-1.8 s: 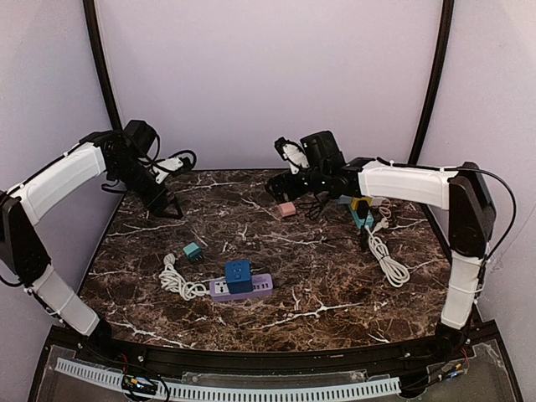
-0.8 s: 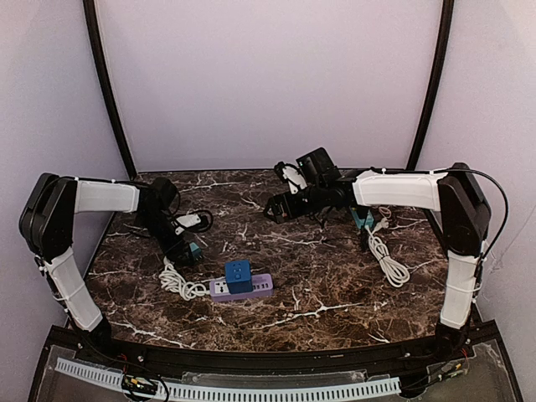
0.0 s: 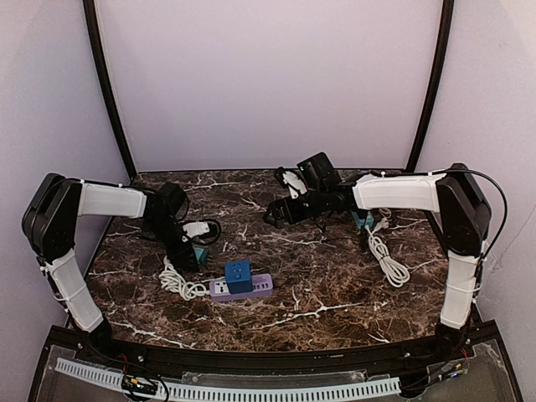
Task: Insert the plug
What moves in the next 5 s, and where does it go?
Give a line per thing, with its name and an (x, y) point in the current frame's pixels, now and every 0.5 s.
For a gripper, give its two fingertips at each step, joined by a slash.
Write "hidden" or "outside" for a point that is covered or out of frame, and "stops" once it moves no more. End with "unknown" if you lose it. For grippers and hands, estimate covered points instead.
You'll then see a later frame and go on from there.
teal plug adapter: (199, 255) (201, 254) (202, 250) (205, 235) (210, 217) (216, 199) (219, 195) (220, 194) (221, 194) (223, 195) (236, 165)
left gripper: (193, 271)/(201, 265) (195, 266)/(205, 258) (198, 262)/(208, 252) (204, 245)/(211, 237) (211, 226)/(217, 219) (218, 207)/(224, 201) (220, 202)/(226, 196) (221, 202)/(227, 195) (222, 201)/(228, 195) (223, 203)/(229, 196) (213, 176)/(212, 156)
right gripper: (276, 227)/(264, 218) (274, 229)/(260, 220) (273, 229)/(258, 220) (269, 222)/(256, 213) (250, 209)/(242, 200) (231, 196)/(228, 187) (226, 194)/(224, 184) (226, 197)/(224, 185) (226, 199)/(224, 186) (222, 199)/(221, 189) (234, 170)/(239, 160)

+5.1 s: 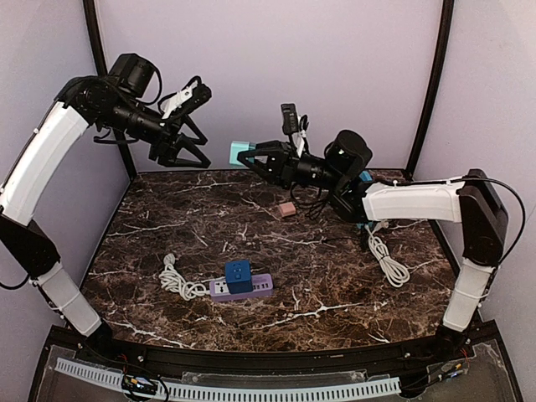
teal plug adapter: (241, 153) (238, 154) (240, 153) (238, 170) (233, 213) (230, 240) (230, 237) (231, 233) (234, 232) (240, 225) (242, 218)
left gripper: (209, 165)/(206, 141) (210, 174)/(211, 149) (231, 167)/(232, 151) (231, 181)/(233, 169) (227, 220)/(230, 211) (224, 244)/(228, 237) (225, 241)/(229, 233) (227, 237)/(230, 230) (228, 237)/(231, 226) (228, 234)/(226, 202) (234, 226)/(234, 193)
right gripper: (240, 159)/(246, 149) (235, 162)/(245, 150) (234, 163)/(246, 150) (240, 176)/(251, 160) (256, 209)/(263, 185) (261, 230)/(266, 205) (249, 233)/(253, 215) (237, 236)/(239, 224) (239, 235)/(241, 225) (247, 230)/(249, 219) (249, 224)/(252, 212)

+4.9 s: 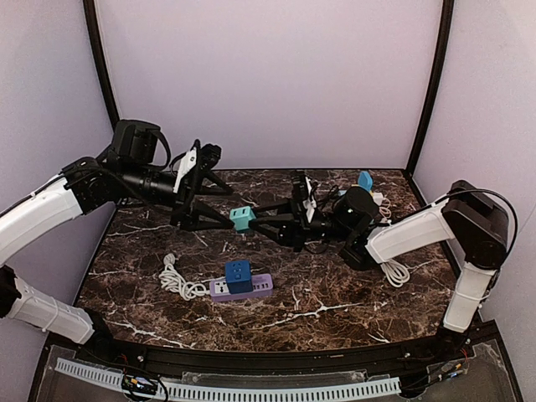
teal plug adapter: (242, 219) (241, 218) (240, 223) (231, 245) (235, 255) stops
left gripper: (234, 226)/(233, 191) (238, 226)/(240, 205) (238, 229)/(237, 216) (230, 251)/(229, 242) (235, 260)/(233, 251) (235, 264)/(233, 256) (231, 262)/(229, 254) (231, 263)/(229, 255) (234, 263)/(232, 254) (237, 267)/(237, 256) (233, 283)/(242, 265)
right gripper: (250, 224)/(252, 212) (249, 224)/(251, 211) (254, 222)/(257, 206) (277, 218)/(283, 184) (278, 230)/(285, 197) (278, 231)/(286, 199) (280, 233)/(286, 199) (280, 233)/(287, 199) (281, 233)/(289, 200) stops

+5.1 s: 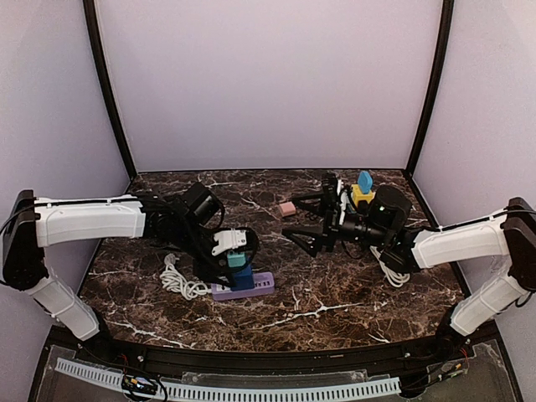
pink plug adapter: (286, 209) (286, 209) (286, 209) (286, 209) (282, 218) (247, 196) (205, 190) (196, 178) (191, 180) (188, 187) hidden
left gripper: (233, 286)/(243, 266) (220, 281)/(221, 272) (192, 255)/(196, 251) (187, 268)/(192, 263) (185, 269)/(190, 264) (184, 266)/(189, 262) (192, 199)/(192, 192) (195, 194)/(193, 187) (187, 184)/(187, 177) (186, 178)/(186, 167) (188, 194)/(187, 179)
right gripper: (282, 232)/(292, 200) (295, 209)/(276, 190) (294, 195)/(276, 193) (289, 219)/(281, 202) (281, 227)/(281, 212) (246, 205)/(250, 189) (201, 199)/(207, 185) (196, 187)/(200, 174) (193, 187)/(196, 174) (188, 194)/(193, 181) (190, 197)/(194, 184)

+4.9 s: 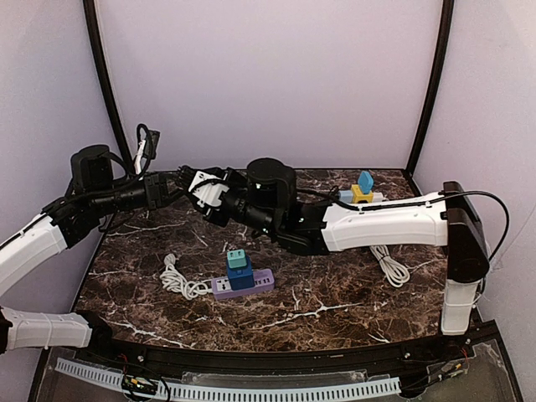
pink plug adapter: hidden (195, 214) (199, 221) (199, 224) (208, 218) (221, 173) (222, 168) (224, 185) (224, 206) (231, 210) (242, 208)
left gripper: (188, 191)/(186, 176) (195, 215)/(191, 201) (200, 229)/(196, 215) (202, 232)/(198, 218) (203, 229)/(195, 195) (211, 205)/(208, 172) (217, 189)/(213, 169) (219, 199)/(216, 185) (219, 217)/(218, 204) (220, 227)/(216, 207) (221, 236)/(214, 207)
right gripper: (188, 194)/(192, 181) (209, 213)/(213, 207) (210, 230)/(210, 214) (204, 235)/(207, 217) (214, 228)/(218, 211) (222, 188)/(234, 170) (222, 185)/(236, 166) (225, 204)/(235, 167) (225, 217)/(233, 197) (231, 215)/(239, 205) (241, 214)/(250, 199)

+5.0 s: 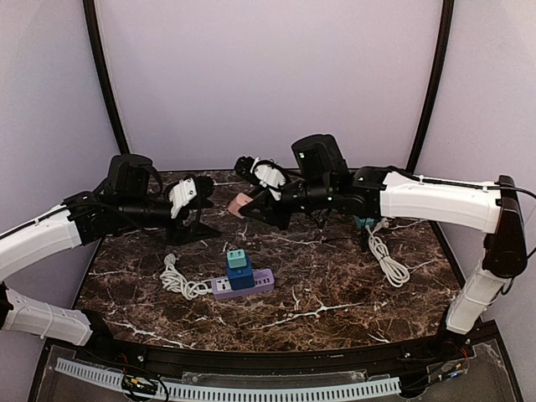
teal plug adapter: (236, 258) (236, 258) (235, 254) (232, 244) (230, 241) stops
pink plug adapter: (240, 205) (269, 252) (280, 274) (267, 256) (272, 220) (267, 192) (252, 185) (248, 193) (246, 207) (245, 214) (271, 236)
dark blue cube socket: (240, 273) (240, 273) (239, 269) (236, 260) (234, 257) stops
purple power strip: (243, 284) (243, 284) (241, 280) (237, 270) (236, 267) stops
left gripper: (221, 234)/(214, 204) (220, 270)/(218, 256) (220, 293)/(221, 288) (222, 291)/(221, 284) (222, 254)/(219, 238) (230, 221)/(226, 198) (245, 201)/(241, 180) (246, 201)/(243, 186) (244, 215)/(241, 201) (240, 241)/(237, 203) (214, 250)/(225, 218)
right gripper: (240, 211)/(249, 196) (268, 256)/(276, 243) (279, 277)/(287, 266) (265, 258)/(274, 246) (271, 223)/(280, 212) (267, 197)/(277, 184) (252, 193)/(263, 177) (249, 203)/(260, 186) (248, 217)/(257, 200) (248, 221)/(256, 205) (274, 243)/(282, 229)

